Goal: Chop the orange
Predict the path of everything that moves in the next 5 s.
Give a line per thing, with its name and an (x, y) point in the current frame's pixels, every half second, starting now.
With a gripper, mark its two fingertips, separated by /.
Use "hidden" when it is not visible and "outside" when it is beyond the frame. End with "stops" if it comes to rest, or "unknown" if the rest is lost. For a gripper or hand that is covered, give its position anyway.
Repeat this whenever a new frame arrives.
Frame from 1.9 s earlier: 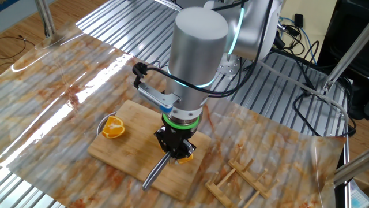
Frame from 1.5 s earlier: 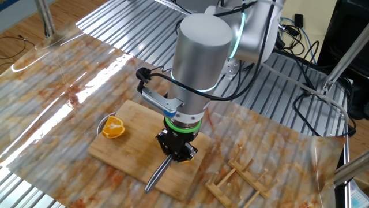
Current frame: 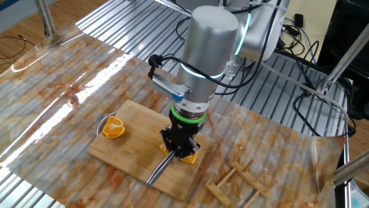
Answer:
steel knife: (178, 148) (177, 148) (174, 146) (172, 143) (168, 140) (166, 139) stops
gripper: (175, 160)/(174, 159) (174, 158)/(173, 158) (171, 156)/(170, 156) (168, 155)/(168, 155) (164, 152)/(164, 152) (162, 151)/(162, 150) (160, 152)/(160, 151) stops

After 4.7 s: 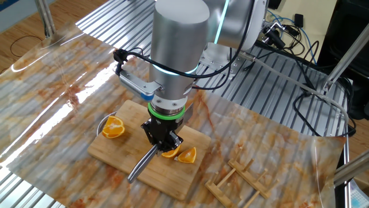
large orange wedge: (169, 149) (169, 149) (169, 149) (169, 150) (169, 149) (170, 149) (170, 148) (170, 149) (171, 149) (175, 145) (177, 144)

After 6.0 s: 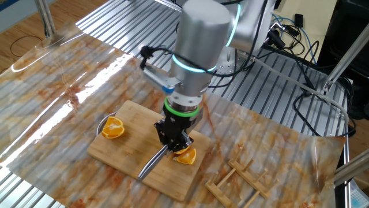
gripper: (169, 153)/(168, 153) (167, 153)/(167, 152) (162, 148)/(162, 148) (165, 159)/(165, 159) (166, 154)/(166, 153) (163, 155)/(163, 155) (163, 157)/(163, 157) (162, 157)/(162, 157) (163, 153)/(163, 152) stops

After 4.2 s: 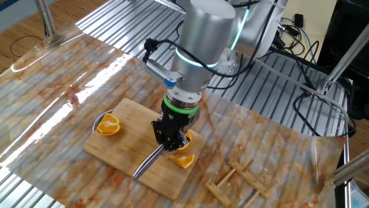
steel knife: (168, 141) (169, 142) (171, 140) (173, 138) (175, 137) (176, 137) (177, 137) (178, 137) (180, 135) (178, 136) (172, 141)
gripper: (163, 153)/(163, 152) (163, 154)/(163, 154) (166, 152)/(165, 151) (169, 149)/(168, 149) (170, 148)/(169, 148) (171, 147)/(171, 147) (172, 149)/(172, 149) (173, 147)/(173, 147) (173, 148)/(173, 147) (170, 147)/(169, 147) (171, 150)/(171, 149)

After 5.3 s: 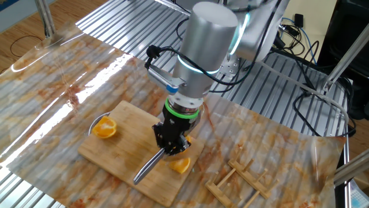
steel knife: (170, 145) (169, 143) (167, 145) (168, 143) (171, 140) (174, 137) (176, 134) stops
gripper: (164, 157)/(163, 156) (165, 154)/(165, 154) (164, 154)/(164, 154) (165, 154)/(164, 153) (168, 149)/(168, 149) (170, 148)/(170, 148) (172, 145)/(172, 145) stops

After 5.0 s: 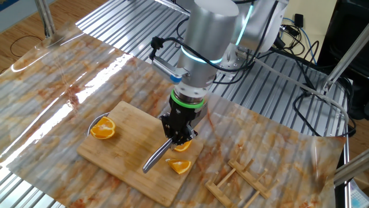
steel knife: (177, 135) (177, 136) (177, 136) (178, 136) (173, 140) (169, 143) (165, 146) (160, 146) (155, 147) (149, 148) (143, 148)
gripper: (173, 146)/(173, 146) (173, 148)/(172, 148) (172, 146)/(172, 146) (172, 148)/(172, 148) (170, 150)/(169, 150) (163, 154)/(163, 153) (159, 157)/(159, 156) (154, 158)/(154, 158) (150, 159)/(150, 159) (144, 160)/(144, 160) (138, 161)/(138, 161)

